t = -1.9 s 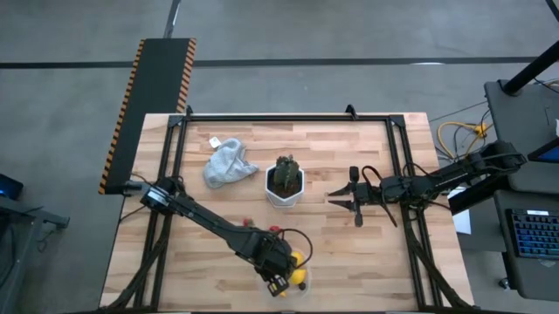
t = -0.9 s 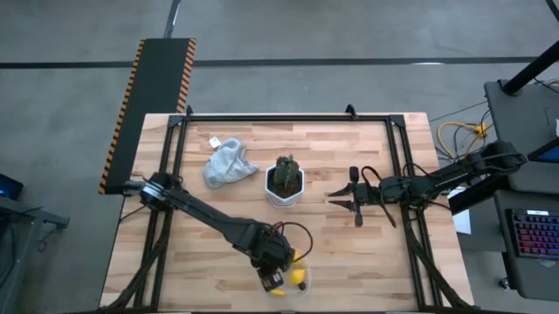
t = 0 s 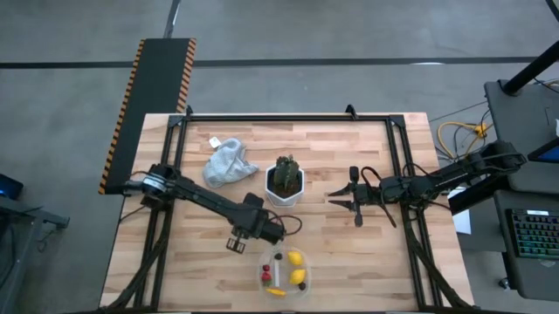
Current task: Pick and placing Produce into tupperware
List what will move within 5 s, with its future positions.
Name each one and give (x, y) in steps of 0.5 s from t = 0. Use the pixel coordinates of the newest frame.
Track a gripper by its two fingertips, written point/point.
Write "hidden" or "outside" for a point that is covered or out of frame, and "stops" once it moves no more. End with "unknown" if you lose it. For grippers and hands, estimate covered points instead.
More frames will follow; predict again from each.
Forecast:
robot's left gripper: (246, 223)/(245, 227) (251, 219)/(250, 223) (255, 225)/(253, 229) (255, 224)/(253, 228) (255, 224)/(253, 227) (254, 224)/(252, 228) (253, 225)/(253, 226) (255, 224)/(255, 224) (263, 225)/(263, 225) (275, 240)/(275, 240) (282, 258)/(282, 258)

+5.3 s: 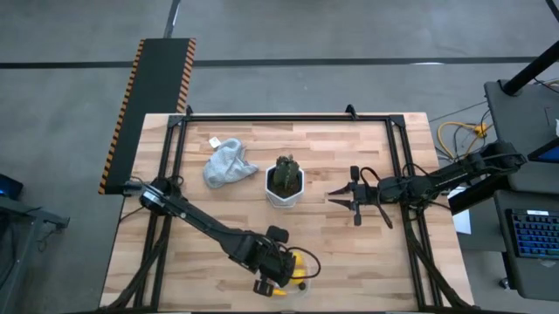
robot's left gripper: (283, 265)/(283, 265) (281, 269)/(281, 269) (279, 268)/(279, 270) (280, 251)/(279, 257) (278, 225)/(281, 229) (270, 229)/(274, 232) (273, 233)/(277, 236) stops

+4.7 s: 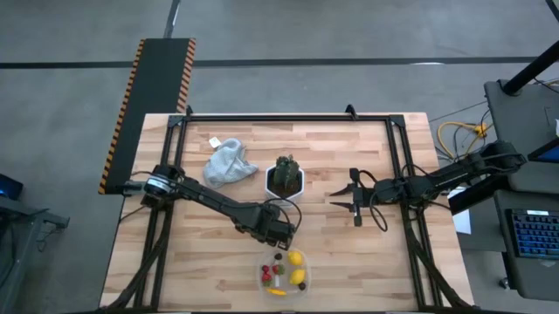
robot's left gripper: (270, 237)/(274, 239) (271, 237)/(275, 239) (273, 236)/(273, 236) (277, 237)/(278, 237) (282, 237)/(282, 237) (286, 256)/(286, 256) (275, 278)/(275, 278) (270, 277)/(270, 277) (271, 271)/(274, 276) (316, 248)/(316, 257) (300, 208)/(300, 212)
robot's right gripper: (330, 202)/(329, 196) (330, 201)/(329, 196) (330, 202)/(329, 196) (330, 201)/(329, 196) (330, 201)/(329, 197) (330, 201)/(329, 197) (328, 200)/(328, 195) (329, 201)/(328, 196) (329, 202)/(328, 196) (332, 209)/(331, 203) (367, 222)/(365, 217)

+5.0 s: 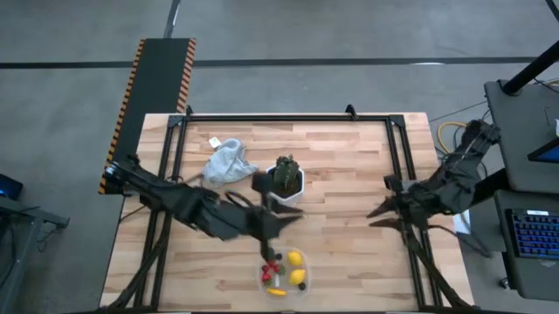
robot's left gripper: (300, 208)/(300, 212) (244, 174)/(244, 174) (203, 165)/(203, 165) (196, 184)/(196, 184) (214, 192)/(214, 192) (221, 178)/(221, 178) (218, 185)/(218, 185) (220, 187)/(220, 187) (220, 183)/(220, 183) stops
robot's right gripper: (367, 222)/(365, 217) (383, 190)/(382, 184) (382, 168)/(383, 163) (382, 167)/(383, 162) (380, 169)/(381, 164) (377, 172)/(378, 167) (376, 173)/(377, 169) (375, 176)/(376, 171) (386, 197)/(386, 197) (386, 180)/(386, 180) (373, 201)/(373, 201)

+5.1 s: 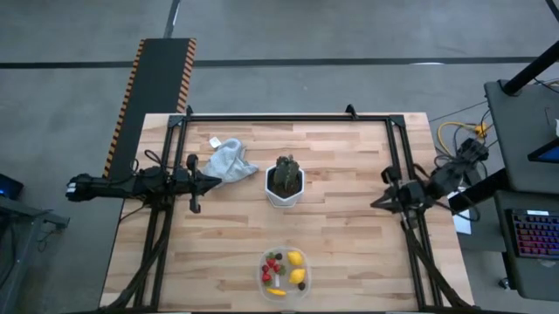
robot's left gripper: (221, 181)/(221, 181) (221, 180)/(221, 180) (221, 180)/(221, 180) (222, 184)/(222, 184) (222, 190)/(222, 190) stops
robot's right gripper: (371, 205)/(371, 205) (365, 220)/(365, 220) (353, 194)/(353, 194) (351, 188)/(351, 188) (351, 185)/(351, 185) stops

